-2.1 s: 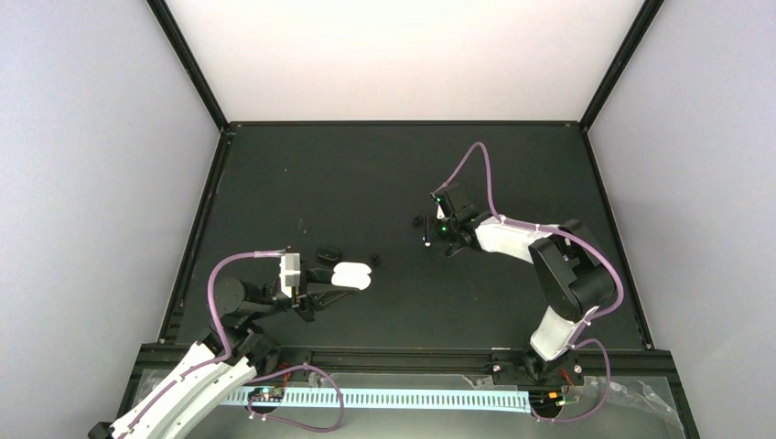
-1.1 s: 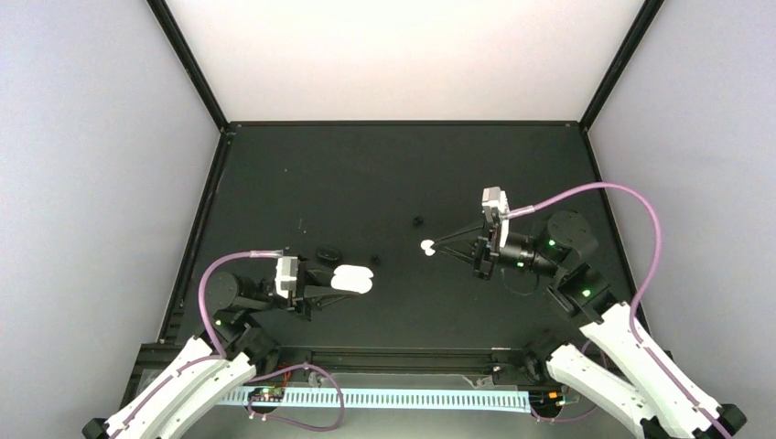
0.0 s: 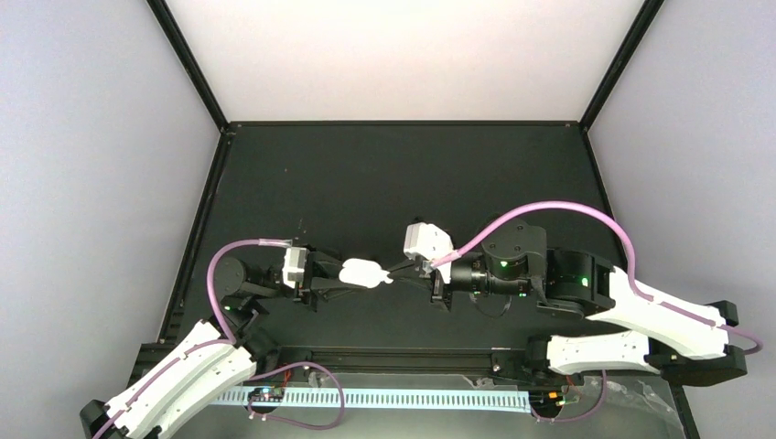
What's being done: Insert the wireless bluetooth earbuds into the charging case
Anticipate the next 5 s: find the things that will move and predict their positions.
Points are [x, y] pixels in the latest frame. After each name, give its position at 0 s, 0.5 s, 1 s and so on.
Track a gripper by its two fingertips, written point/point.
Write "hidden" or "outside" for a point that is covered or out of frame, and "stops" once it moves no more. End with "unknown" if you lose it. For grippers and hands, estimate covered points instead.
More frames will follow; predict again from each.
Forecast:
white charging case: [361, 273] [361, 273] [360, 274] [360, 273] [360, 272] [360, 270] [360, 270] [357, 269] [347, 276] [338, 283] [336, 285]
white earbud: [384, 276] [379, 275] [374, 272] [370, 270] [368, 268] [366, 267] [365, 267] [362, 268] [354, 272] [346, 279] [344, 281]
left gripper: [360, 269]/[358, 287] [360, 270]/[357, 288] [359, 270]/[357, 288] [359, 270]/[356, 288] [359, 268]/[357, 286] [359, 267]/[358, 285] [359, 266]/[357, 284] [357, 266]/[354, 284] [347, 273]/[345, 291] [339, 281]/[338, 298] [337, 283]/[336, 300]
right gripper: [387, 270]/[388, 276] [381, 270]/[382, 276] [376, 269]/[378, 275] [372, 267]/[373, 273] [370, 266]/[372, 272] [368, 266]/[370, 272] [370, 264]/[371, 273] [385, 248]/[384, 268] [400, 221]/[392, 236] [364, 250]/[362, 262] [350, 257]/[358, 270]

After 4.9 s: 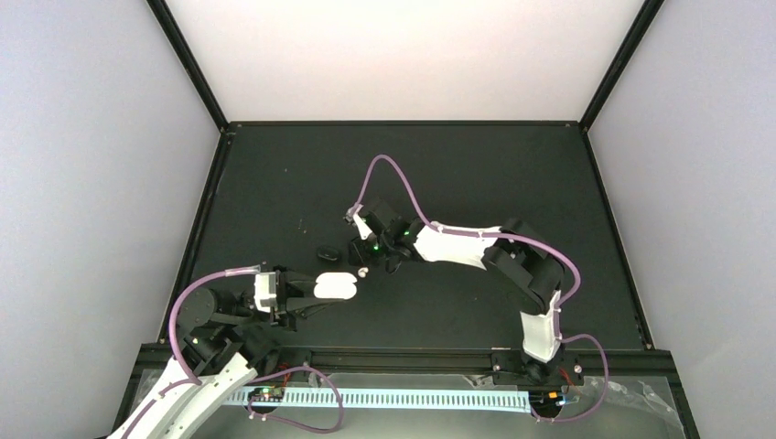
right gripper: [350, 253]/[356, 267] [348, 265]/[361, 280] [348, 267]/[362, 282] [350, 264]/[363, 279] [352, 262]/[364, 276] [350, 263]/[365, 277] [351, 267]/[363, 280] [356, 269]/[366, 280] [363, 269]/[371, 278] stops

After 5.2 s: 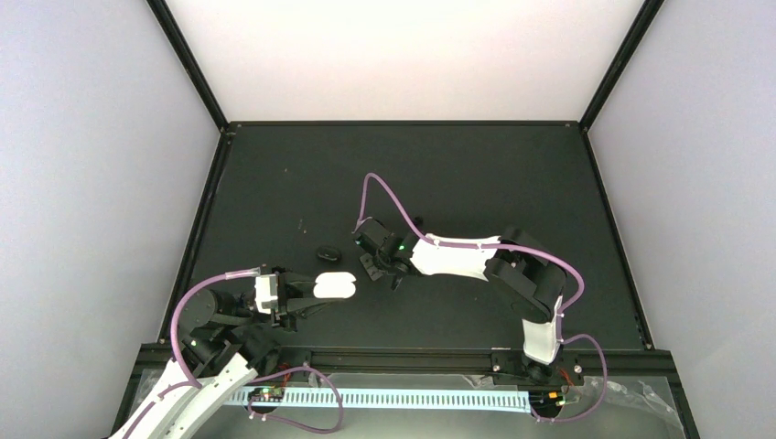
white charging case: [335, 285] [335, 284] [344, 282] [366, 280] stops
white earbud: [343, 281] [344, 281] [352, 279] [375, 279] hidden hidden hidden hidden hidden hidden [373, 286]
white earbud: hidden hidden [415, 253] [412, 284] [384, 287] [364, 288] [359, 286] stops
left gripper: [336, 283]/[335, 300] [336, 282]/[335, 299] [345, 280]/[343, 296] [366, 279]/[362, 295] stops
right gripper: [367, 270]/[373, 279] [382, 265]/[387, 273] [417, 249]/[419, 255] [415, 279]/[416, 285] [385, 283]/[387, 289] [364, 285]/[366, 291] [359, 283]/[361, 289] [357, 282]/[360, 289] [360, 277]/[362, 289] [380, 258]/[377, 283] [388, 256]/[384, 280]

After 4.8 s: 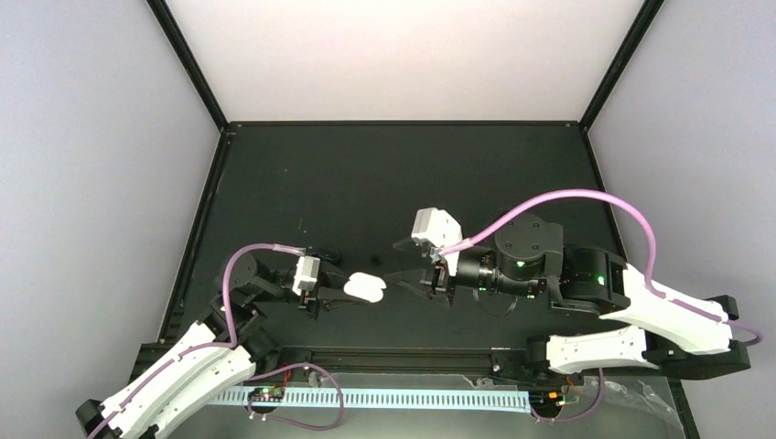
white charging case: [365, 286] [363, 285] [363, 284] [363, 283] [363, 282] [360, 281] [358, 279] [358, 272] [356, 232] [354, 198] [351, 196]
left gripper: [364, 285]/[360, 301] [363, 284]/[359, 300] [363, 283]/[359, 298] [362, 281]/[359, 297] [362, 280]/[359, 296] [359, 279]/[356, 297] [358, 275]/[355, 293] [358, 267]/[356, 285] [358, 227]/[357, 241] [357, 194]/[357, 205] [355, 189]/[356, 199]
right gripper: [393, 245]/[387, 279] [378, 277]/[378, 283] [372, 281]/[374, 286] [381, 263]/[377, 278] [391, 242]/[381, 269] [388, 234]/[376, 262] [385, 233]/[372, 259] [393, 230]/[378, 259] [410, 245]/[397, 260] [426, 255]/[415, 262] [432, 257]/[421, 264]

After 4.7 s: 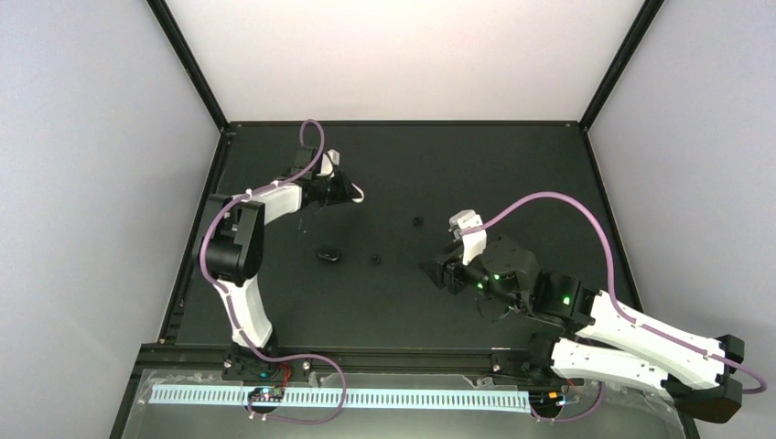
left gripper: [355, 188]/[355, 199] [354, 189]/[356, 200] [340, 191]/[343, 203] [323, 211]/[325, 225] [335, 242]/[335, 254] [344, 244]/[344, 256] [316, 242]/[313, 255] [304, 245]/[299, 258] stops
right gripper: [430, 257]/[420, 264] [433, 257]/[423, 264] [433, 258]/[422, 265] [424, 261]/[414, 268] [415, 268]/[405, 275] [410, 270]/[400, 277] [348, 258]/[356, 273] [326, 255]/[343, 272] [323, 257]/[344, 273] [325, 258]/[344, 274] [342, 265]/[358, 281]

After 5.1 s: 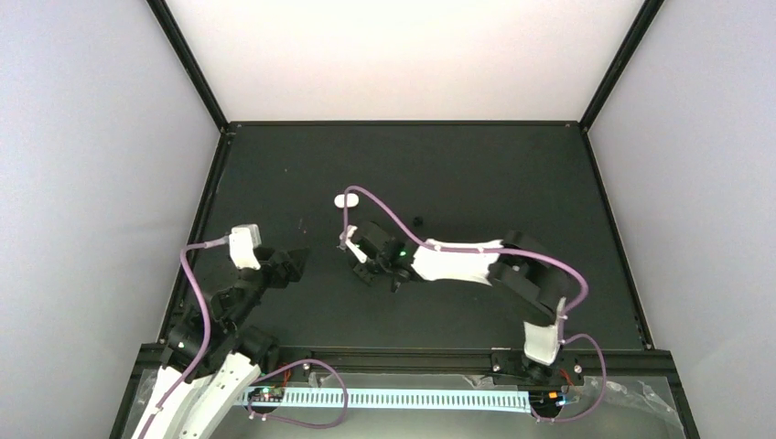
black charging case: hidden [384, 261] [390, 261] [395, 261] [395, 261] [394, 261] [384, 254] [366, 264] [356, 270] stops
left gripper: [310, 249]/[304, 262] [359, 250]/[354, 257] [376, 251]/[373, 260] [393, 252]/[391, 263] [398, 257]/[396, 267] [397, 257]/[395, 267] [386, 249]/[383, 261] [368, 258]/[364, 273] [357, 265]/[354, 281] stops
right gripper: [353, 268]/[369, 284] [383, 254]/[381, 267] [390, 253]/[387, 267] [395, 253]/[393, 268] [395, 253]/[393, 268] [395, 251]/[393, 270] [423, 234]/[402, 266] [392, 250]/[382, 284] [371, 263]/[368, 287] [363, 268]/[363, 281] [365, 266]/[365, 280]

